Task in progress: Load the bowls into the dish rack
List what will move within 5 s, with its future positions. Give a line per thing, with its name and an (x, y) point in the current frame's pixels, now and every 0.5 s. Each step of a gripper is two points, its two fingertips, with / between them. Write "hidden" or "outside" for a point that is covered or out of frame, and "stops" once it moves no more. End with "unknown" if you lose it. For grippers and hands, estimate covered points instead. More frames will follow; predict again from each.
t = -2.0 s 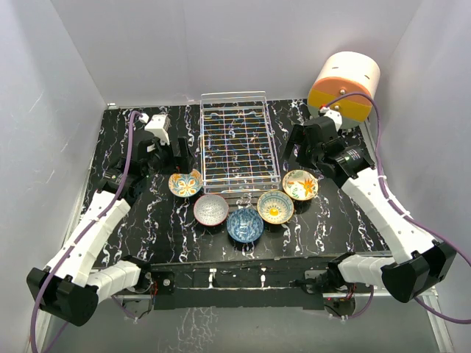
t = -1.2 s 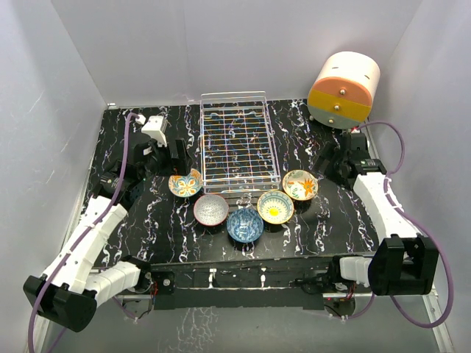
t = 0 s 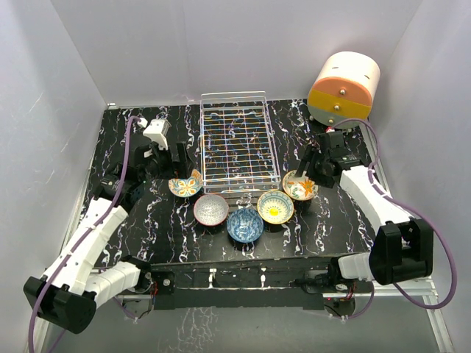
blue patterned bowl with dotted white outside: (245, 225) (245, 225) (245, 225) (245, 225) (245, 225) (245, 225) (245, 225) (244, 227) (230, 207) (222, 158) (223, 129)
robot's left gripper: (168, 162)/(194, 164) (168, 163)/(193, 166) (168, 164)/(193, 166) (167, 165)/(192, 167) (164, 167)/(190, 168) (151, 162)/(179, 163) (148, 163)/(176, 164) (145, 163)/(174, 164) (143, 163)/(173, 164) (138, 155)/(168, 156) (137, 155)/(167, 156)
robot's right gripper: (296, 175)/(315, 183) (294, 187)/(314, 193) (286, 211)/(304, 216) (266, 224)/(285, 224) (233, 242)/(250, 231) (230, 244)/(243, 232) (232, 241)/(240, 234) (234, 236)/(237, 233) (216, 234)/(218, 232) (220, 142)/(222, 142) (216, 120)/(217, 121)

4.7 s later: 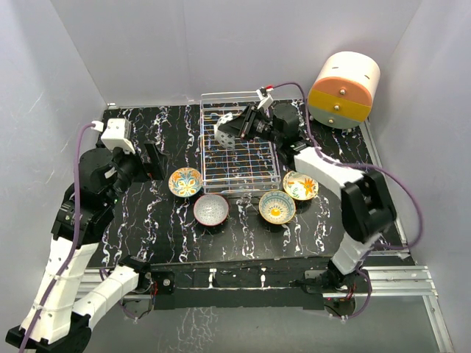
blue patterned bowl with dotted white outside: (225, 131) (220, 128) (216, 126) (215, 128) (222, 131) (228, 133) (215, 136) (217, 139) (219, 143) (221, 145) (222, 146)
robot's right gripper: (219, 127)/(220, 127) (214, 114)/(215, 116) (213, 116)/(214, 118) (211, 120)/(212, 121) (218, 126)/(220, 129) (227, 123)/(227, 125) (215, 125)/(215, 126) (217, 127)/(218, 133) (223, 132)/(226, 142) (226, 131)/(234, 143) (232, 130)/(245, 140)

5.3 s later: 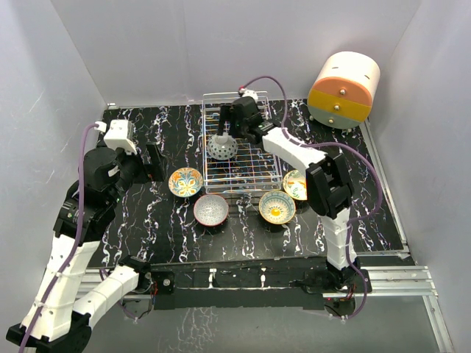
blue patterned bowl with dotted white outside: (222, 146) (222, 146) (222, 146) (222, 146) (223, 145) (235, 137) (245, 127) (248, 122) (251, 118) stops
robot's right gripper: (219, 129)/(242, 132) (215, 126)/(239, 122) (213, 137)/(235, 131) (214, 141)/(232, 136) (218, 138)/(229, 135) (225, 131)/(236, 129) (243, 118)/(254, 117) (245, 111)/(257, 111) (249, 108)/(261, 108) (241, 107)/(264, 106) (261, 116)/(289, 117)

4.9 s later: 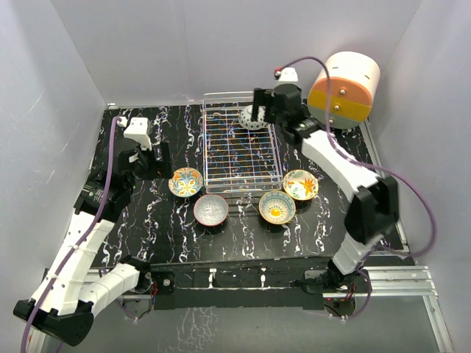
yellow bowl with sun pattern: (277, 207) (277, 207) (277, 207) (277, 208) (277, 208) (276, 214) (248, 202) (236, 141) (224, 137) (216, 138) (222, 138)
robot's left gripper: (142, 159)/(172, 160) (143, 162)/(173, 164) (141, 166)/(171, 166) (141, 171)/(170, 171) (140, 172)/(169, 171) (139, 172)/(168, 172) (138, 173)/(167, 172) (135, 171)/(165, 171) (131, 172)/(161, 171) (124, 173)/(155, 172) (123, 174)/(155, 173)
robot's right gripper: (254, 109)/(281, 109) (254, 205)/(281, 199) (257, 226)/(283, 219) (262, 217)/(279, 212) (260, 218)/(273, 214) (271, 215)/(274, 215) (239, 213)/(241, 212) (231, 135)/(233, 135) (213, 124)/(214, 125) (213, 128)/(214, 129) (221, 127)/(222, 128)

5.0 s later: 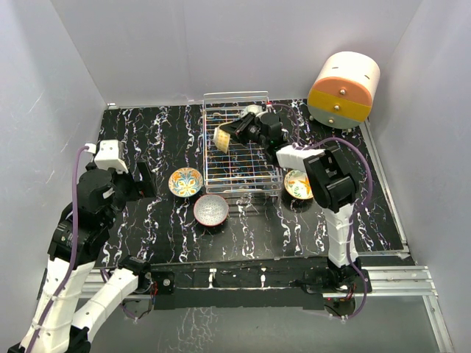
yellow bowl with sun pattern: (222, 138) (230, 138) (223, 140) (219, 144) (227, 148) (234, 150) (240, 152) (241, 152) (240, 153) stops
robot's right gripper: (222, 127)/(222, 129) (232, 128)/(232, 130) (221, 130)/(221, 131) (221, 135)/(223, 148) (219, 132)/(228, 149) (223, 134)/(237, 149) (228, 138)/(246, 149) (229, 139)/(250, 146) (226, 141)/(248, 145) (220, 145)/(239, 150) (223, 140)/(240, 145)

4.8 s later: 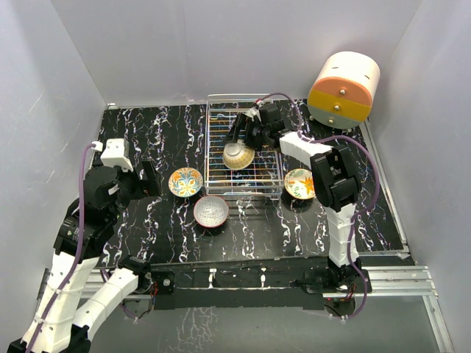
yellow bowl with sun pattern: (238, 156) (238, 155) (237, 155) (234, 157) (230, 160) (230, 160) (230, 160) (230, 160) (229, 165) (226, 173) (225, 174)
robot's right gripper: (223, 141)/(240, 147) (223, 141)/(241, 143) (226, 141)/(244, 140) (226, 141)/(244, 140) (232, 137)/(254, 133) (214, 159)/(237, 149) (218, 159)/(240, 149) (223, 153)/(240, 147) (224, 157)/(236, 152) (222, 168)/(233, 163) (223, 172)/(234, 167)

